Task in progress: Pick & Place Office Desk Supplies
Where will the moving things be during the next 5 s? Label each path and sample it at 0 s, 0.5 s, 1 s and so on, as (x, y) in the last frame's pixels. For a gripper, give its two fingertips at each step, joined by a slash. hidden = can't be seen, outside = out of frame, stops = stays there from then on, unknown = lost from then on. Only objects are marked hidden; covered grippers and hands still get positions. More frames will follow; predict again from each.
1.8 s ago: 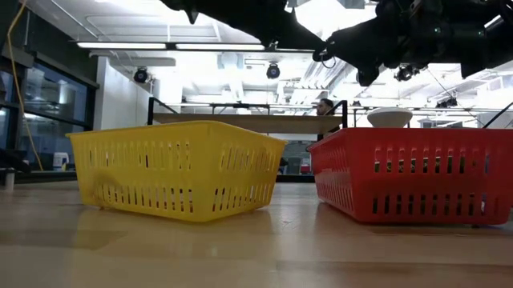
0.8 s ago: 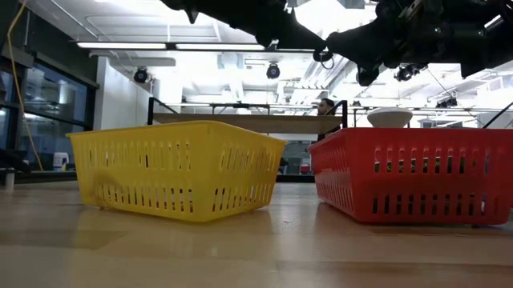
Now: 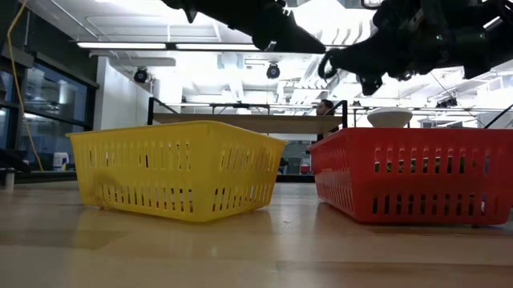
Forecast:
robot's left gripper: (324, 39)/(325, 41) (320, 48)/(320, 50) (320, 48)/(320, 50) (320, 47)/(321, 49) (321, 47)/(321, 48) (321, 46)/(322, 48) (322, 44)/(323, 46) (321, 43)/(323, 44) (319, 47)/(321, 48) stops
robot's right gripper: (329, 58)/(328, 60) (379, 63)/(377, 66) (493, 31)/(490, 37) outside outside outside (442, 57)/(438, 75) (410, 72)/(407, 84) (416, 58)/(412, 69) (410, 60)/(405, 73) (422, 67)/(415, 80)

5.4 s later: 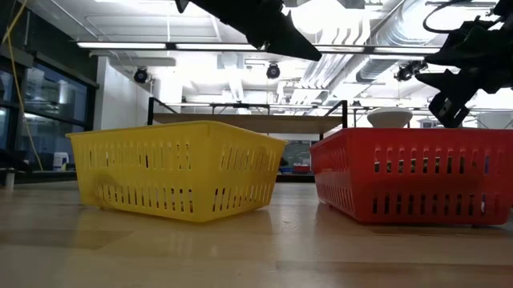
robot's left gripper: (319, 47)/(321, 48) (319, 46)/(320, 48) (314, 19)/(314, 19) (254, 37)/(245, 36) (200, 29)/(184, 25) (161, 69)/(133, 62) (140, 94)/(107, 87) (142, 105)/(109, 101) (181, 91)/(158, 83) (199, 95)/(201, 87) (160, 107)/(168, 103)

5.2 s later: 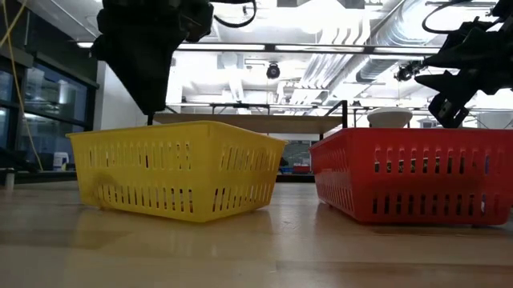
yellow plastic basket: (178, 169) (178, 169) (178, 169) (178, 169) (171, 169) (137, 150) (95, 54) (111, 32) (149, 52) (176, 81) (179, 88)
robot's left gripper: (153, 108)/(162, 105) (130, 120)/(139, 118) (126, 150)/(134, 147) (140, 165)/(147, 161) (143, 161)/(144, 160) (141, 138)/(141, 138) (145, 90)/(145, 90) (145, 47)/(145, 46) (178, 65)/(178, 64) (199, 82)/(199, 82) (196, 87)/(196, 87)

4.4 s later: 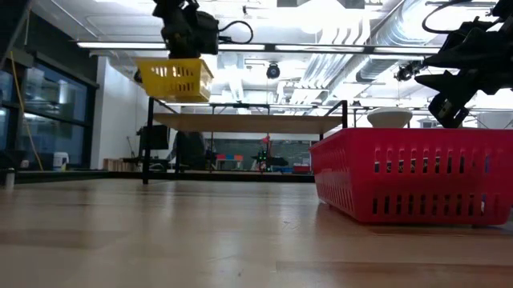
yellow plastic basket: (175, 80) (179, 87) (183, 93) (189, 98) stops
robot's left gripper: (195, 81)/(195, 81) (195, 87)/(195, 87) (203, 88)/(203, 88) (207, 103)/(207, 103) (208, 104)/(207, 103) (209, 99)/(207, 98) (217, 80)/(216, 78) (218, 51)/(216, 47) (208, 56)/(206, 52) (189, 68)/(187, 63) (173, 51)/(167, 45)

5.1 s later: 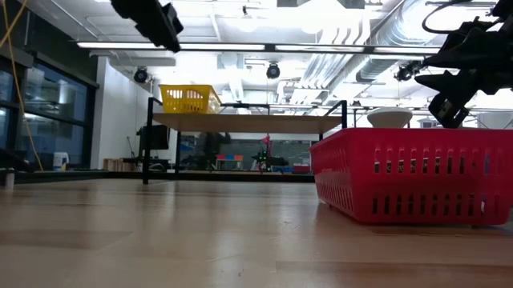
robot's left gripper: (178, 45)/(173, 39) (182, 30)/(177, 21) (184, 28)/(179, 19) (185, 28)/(179, 19) (185, 28)/(179, 19) (185, 27)/(179, 19) (185, 27)/(179, 19) (194, 19)/(188, 9) (201, 10)/(196, 0) stops
robot's right gripper: (424, 69)/(417, 82) (424, 69)/(417, 82) (423, 67)/(416, 80) (423, 67)/(417, 81) (416, 56)/(409, 69) (382, 36)/(375, 50) (354, 55)/(347, 66) (383, 60)/(373, 70) (433, 83)/(414, 95) (463, 106)/(440, 116) (486, 158)/(458, 163)

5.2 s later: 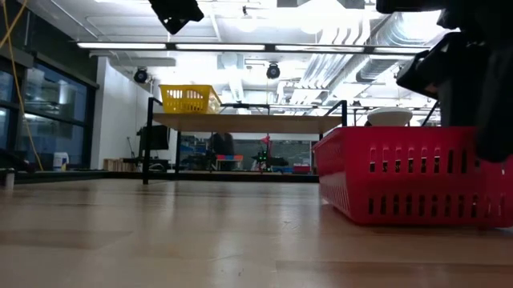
red plastic basket: (416, 175) (412, 166) (408, 157) (401, 132) (377, 63) (340, 68) (303, 73) (272, 79) (262, 88) (248, 96) (247, 98)
robot's left gripper: (201, 10)/(196, 0) (201, 10)/(196, 0) (201, 10)/(196, 0) (201, 10)/(196, 0) (201, 10)/(196, 0) (201, 10)/(196, 0) (201, 10)/(196, 0) (201, 10)/(196, 0) (201, 10)/(196, 0) (204, 7)/outside (208, 2)/outside
robot's right gripper: (489, 163)/(460, 167) (476, 189)/(451, 188) (457, 186)/(456, 186) (445, 133)/(445, 133) (406, 47)/(406, 47) (347, 24)/(347, 25) (304, 64)/(304, 64) (278, 71)/(278, 71) (269, 85)/(269, 85) (252, 95)/(252, 95) (252, 97)/(252, 97)

